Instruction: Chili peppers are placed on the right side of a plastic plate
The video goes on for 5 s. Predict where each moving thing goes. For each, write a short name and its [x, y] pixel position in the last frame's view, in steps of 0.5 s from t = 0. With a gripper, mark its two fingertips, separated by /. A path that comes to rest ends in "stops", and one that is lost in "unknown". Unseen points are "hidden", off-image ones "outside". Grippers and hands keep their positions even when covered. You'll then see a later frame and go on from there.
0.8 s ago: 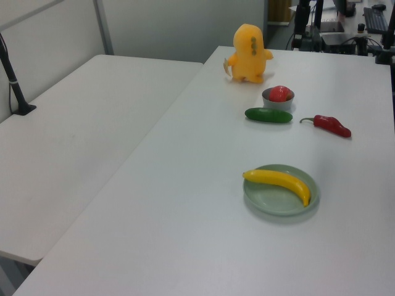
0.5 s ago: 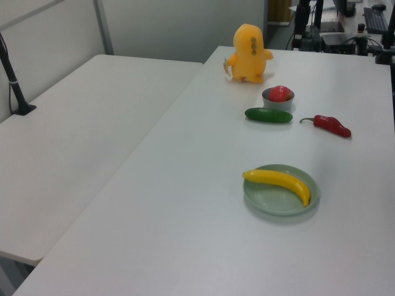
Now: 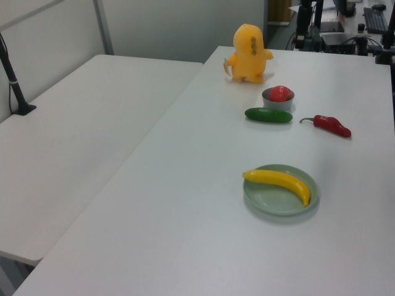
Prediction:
red chili pepper: [330, 125] [330, 125] [330, 125] [330, 125] [330, 125] [330, 125] [330, 124] [328, 123] [316, 127] [305, 140] [297, 153]
gripper: [301, 40]/[299, 49] [312, 53]/[310, 62] [328, 71]/[326, 80] [344, 88]/[341, 98] [341, 108]/[338, 120] [338, 111]/[334, 124] [334, 116]/[330, 125] [333, 118]/[330, 123] [318, 124]/[315, 128] [305, 138]/[304, 142] [297, 152]/[297, 157]

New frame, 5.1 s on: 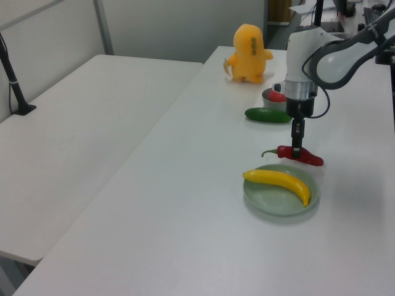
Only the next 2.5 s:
gripper: [297, 152]/[296, 157] [292, 146]/[291, 155] [293, 130]/[290, 140] [299, 79]/[290, 88] [309, 35]/[297, 41] [304, 32]/[295, 41]

